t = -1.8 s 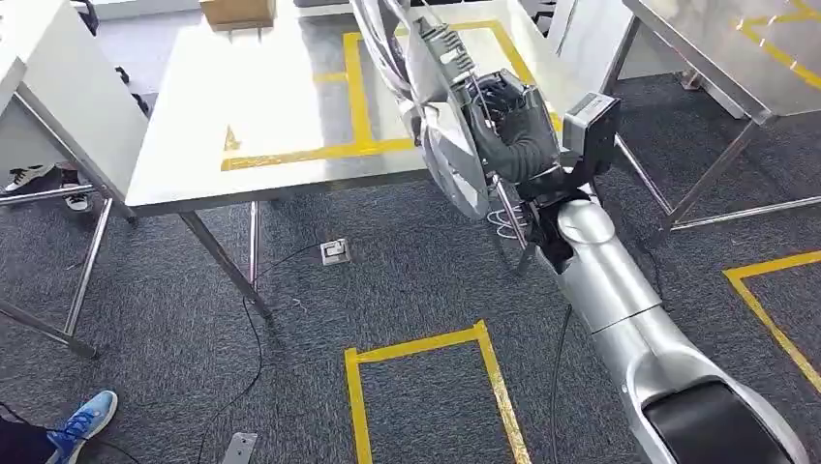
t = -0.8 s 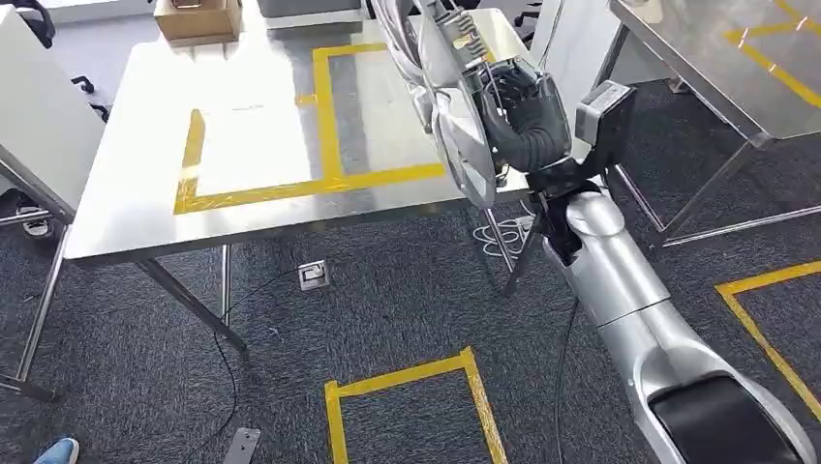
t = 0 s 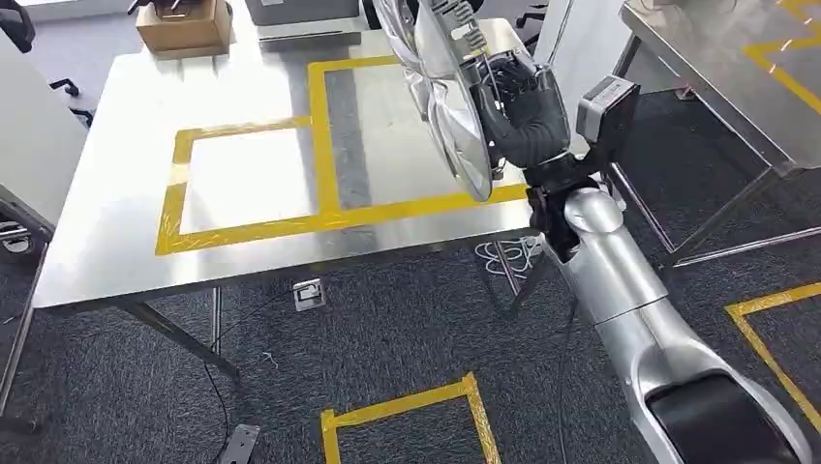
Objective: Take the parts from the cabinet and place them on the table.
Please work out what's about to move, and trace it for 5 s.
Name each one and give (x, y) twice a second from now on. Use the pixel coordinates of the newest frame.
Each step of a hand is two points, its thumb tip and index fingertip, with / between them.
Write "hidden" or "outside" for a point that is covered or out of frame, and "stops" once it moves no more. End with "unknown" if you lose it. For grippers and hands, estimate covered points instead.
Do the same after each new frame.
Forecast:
silver hubcap: (434, 70) (426, 82) (417, 92) (417, 111) (377, 122) (388, 151) (399, 181) (410, 210) stops
right robot hand: (464, 74)/(476, 62) (457, 86)/(467, 74) (449, 96)/(458, 85) (423, 129)/(434, 114) (364, 181)/(361, 158) (373, 208)/(371, 182) (382, 235)/(381, 206) (391, 261)/(391, 231) (390, 246)/(395, 208) (389, 230)/(398, 184) (467, 210)/(473, 139)

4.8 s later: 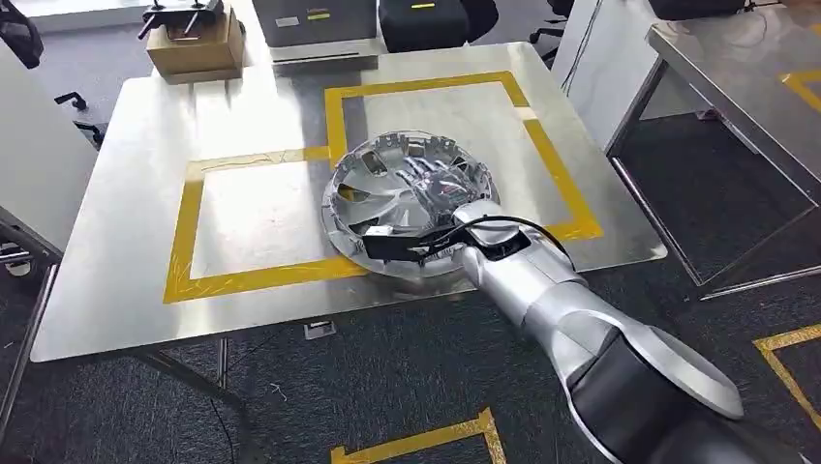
silver hubcap: (410, 206) (410, 206) (410, 206) (410, 206) (410, 206) (416, 208) (402, 194) (418, 170) (412, 146) (428, 123) (422, 104)
right robot hand: (389, 220)/(400, 170) (585, 194)/(583, 93) (781, 168)/(765, 15) (819, 223)/(809, 28) (819, 297)/(817, 64) (819, 320)/(819, 126) (819, 313)/(819, 126) stops

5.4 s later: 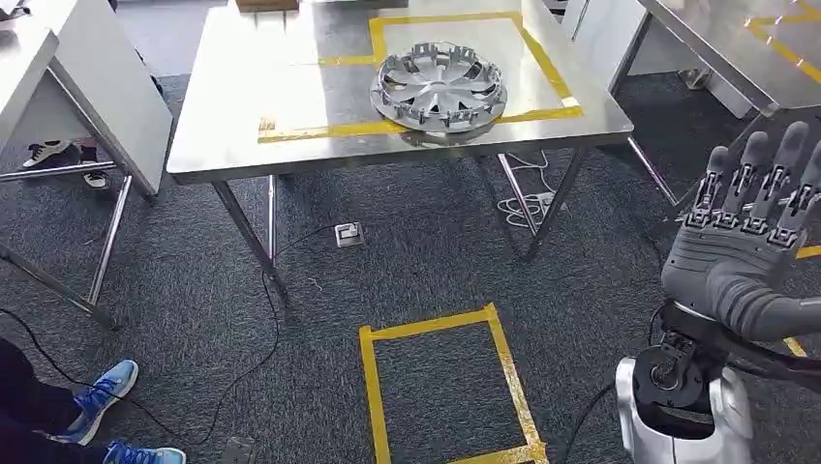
silver hubcap: (439, 90) (428, 69) (439, 57) (440, 50) (437, 47) (437, 46) (437, 46) (429, 42) (368, 41) (296, 45) (221, 57)
round black wired device: hidden (4, 229) (28, 201) (44, 188) (48, 185) (55, 185) (85, 176) (110, 163) (54, 188) hidden hidden
right robot hand: (819, 313)/(819, 144) (818, 272)/(749, 138) (636, 300)/(600, 244) (548, 351)/(525, 344) outside outside outside outside outside outside outside
human hand on the left: outside (9, 223)/(4, 218) (28, 197)/(26, 189) (45, 186)/(44, 176) (50, 183)/(49, 175) (58, 183)/(57, 175) (89, 175)/(87, 165) (112, 163)/(114, 149) (55, 188)/(59, 175) outside outside

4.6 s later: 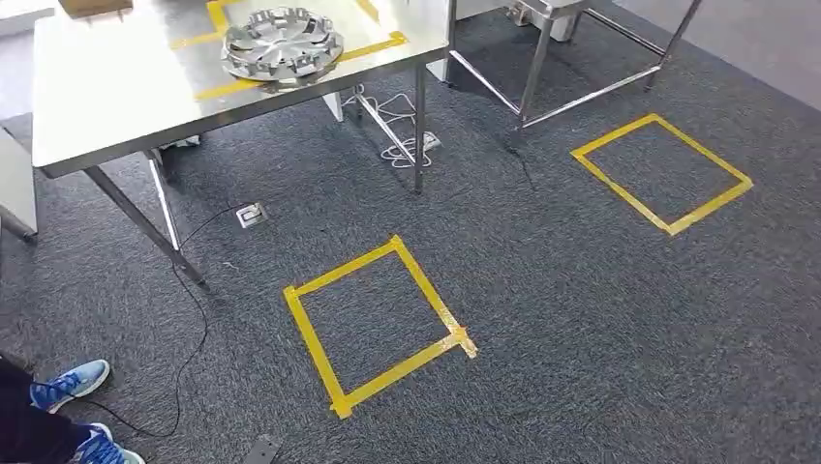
silver hubcap: (282, 46) (205, 60) (128, 74) (63, 94) (8, 115) (0, 138) hidden hidden hidden hidden hidden

